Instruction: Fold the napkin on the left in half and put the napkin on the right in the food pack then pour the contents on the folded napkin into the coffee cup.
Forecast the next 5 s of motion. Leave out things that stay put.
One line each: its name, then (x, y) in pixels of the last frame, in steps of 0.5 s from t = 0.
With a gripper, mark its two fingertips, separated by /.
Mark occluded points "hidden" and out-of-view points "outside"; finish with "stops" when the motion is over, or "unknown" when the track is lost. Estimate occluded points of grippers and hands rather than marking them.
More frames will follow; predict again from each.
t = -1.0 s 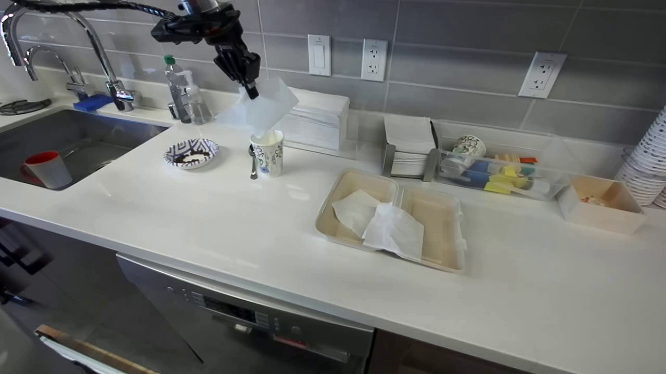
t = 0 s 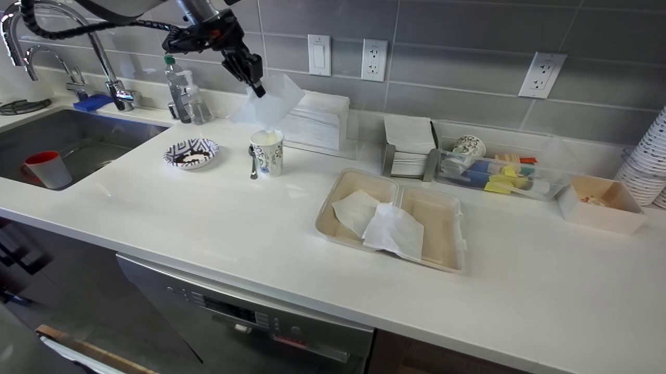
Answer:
white paper napkin: (266, 102) (269, 100) (270, 99) (269, 97) (268, 95) (267, 93) (265, 91) (263, 89) (263, 89) (241, 95) (212, 107)
gripper: (263, 95)/(263, 95) (264, 94)/(264, 94) (262, 95)/(262, 95) (260, 91)/(260, 91) (258, 89)/(258, 89) (255, 90)/(254, 90) (253, 86)/(253, 86) (251, 87)/(251, 87) (250, 86)/(250, 86) (239, 87)/(239, 87) (204, 96)/(204, 96)

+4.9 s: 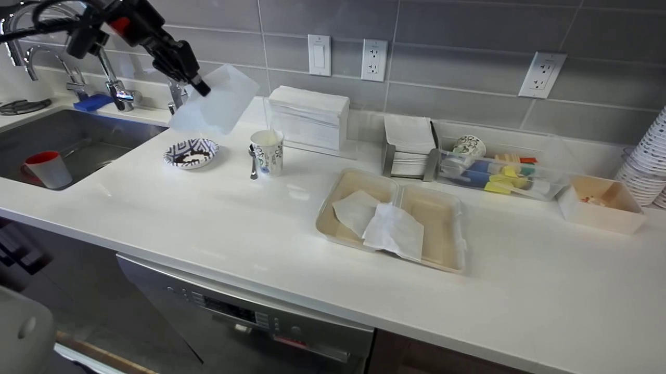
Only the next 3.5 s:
white paper napkin: (215, 102) (194, 140) (192, 179) (197, 198) (206, 184) (206, 178) (216, 180) (209, 199)
gripper: (209, 93)/(208, 93) (190, 126)/(190, 127) (193, 166)/(192, 166) (198, 179)/(197, 180) (204, 166)/(204, 166) (210, 163)/(201, 165) (204, 131)/(174, 140) (197, 115)/(160, 127)

